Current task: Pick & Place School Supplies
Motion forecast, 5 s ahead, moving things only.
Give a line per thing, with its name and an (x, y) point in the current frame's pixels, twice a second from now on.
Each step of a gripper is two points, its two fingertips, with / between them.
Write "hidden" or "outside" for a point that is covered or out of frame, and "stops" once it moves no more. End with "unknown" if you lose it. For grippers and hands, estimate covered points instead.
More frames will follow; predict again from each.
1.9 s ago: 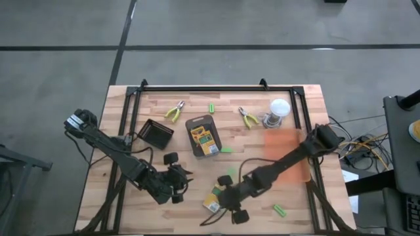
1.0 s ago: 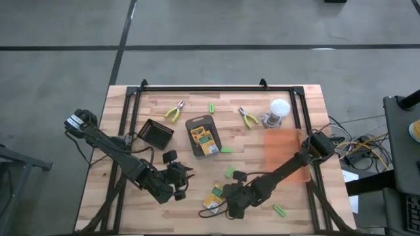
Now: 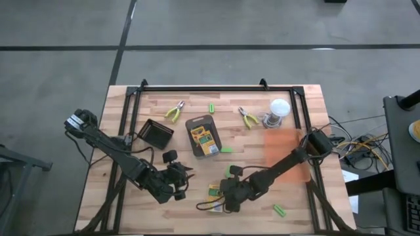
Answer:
robot's left gripper: (193, 169)/(194, 173) (193, 169)/(194, 173) (193, 169)/(195, 173) (190, 165)/(192, 169) (190, 164)/(192, 168) (190, 167)/(192, 169) (195, 172)/(197, 174) (203, 177)/(205, 178) (202, 177)/(205, 178) (199, 188)/(202, 189) (203, 196)/(206, 197)
robot's right gripper: (224, 189)/(224, 186) (223, 186)/(223, 184) (227, 196)/(226, 193) (228, 197)/(227, 195) (228, 197)/(227, 194) (229, 197)/(228, 195) (234, 198)/(233, 195) (238, 201)/(237, 199) (237, 202)/(236, 199) (231, 202)/(230, 199) (229, 198)/(228, 196)

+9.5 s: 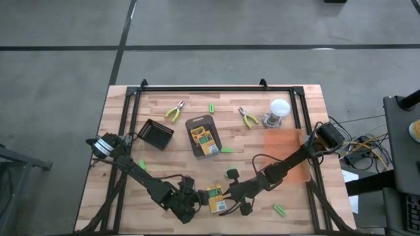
robot's left gripper: (204, 196)/(209, 196) (205, 197)/(210, 197) (205, 196)/(210, 197) (204, 196)/(210, 197) (205, 195)/(210, 196) (206, 192)/(211, 193) (206, 192)/(211, 194) (207, 195)/(212, 196) (206, 197)/(211, 197) (207, 191)/(212, 191) (209, 189)/(214, 190)

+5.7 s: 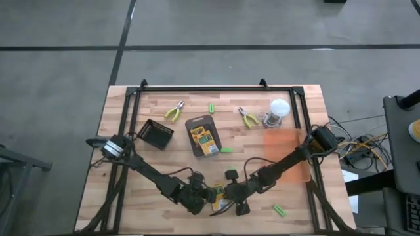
yellow packaged item with green label: (219, 197) (219, 197) (219, 197) (220, 197) (219, 196) (218, 195) (217, 190) (211, 174) (207, 154) (203, 140) (199, 136)
robot's left gripper: (212, 191)/(217, 192) (212, 191)/(217, 192) (214, 191)/(216, 192) (214, 191)/(216, 191) (214, 191)/(216, 192) (215, 189)/(217, 190) (216, 187)/(217, 187) (213, 178)/(214, 179) (203, 148)/(204, 149) (201, 128)/(202, 129) (196, 128)/(198, 129)
robot's right gripper: (226, 199)/(226, 197) (226, 199)/(226, 197) (226, 199)/(226, 197) (227, 198)/(226, 195) (229, 195)/(229, 193) (233, 188)/(233, 186) stops

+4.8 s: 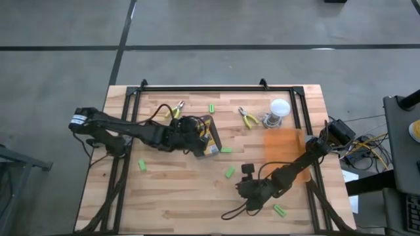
yellow packaged item with green label: (199, 135) (198, 136) (197, 136) (198, 137) (199, 137) (200, 138) (201, 139) (203, 140) stops
robot's left gripper: (200, 127)/(202, 128) (198, 131)/(199, 131) (197, 130)/(199, 131) (198, 131)/(200, 132) (198, 131)/(200, 132) (198, 131)/(201, 132) (198, 132)/(201, 133) (198, 134)/(201, 135) (198, 136)/(202, 137) (198, 135)/(203, 138) (200, 141)/(204, 146)

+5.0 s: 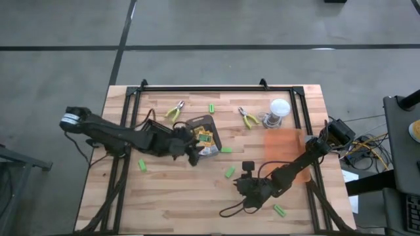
robot's left gripper: (200, 141)/(204, 146) (194, 157)/(197, 165) (191, 151)/(195, 159) (184, 148)/(188, 156) (187, 154)/(190, 162) (180, 150)/(184, 158) (165, 145)/(171, 150) (147, 153)/(155, 153) (138, 163)/(145, 160) (136, 167)/(142, 163) (137, 164)/(144, 159)

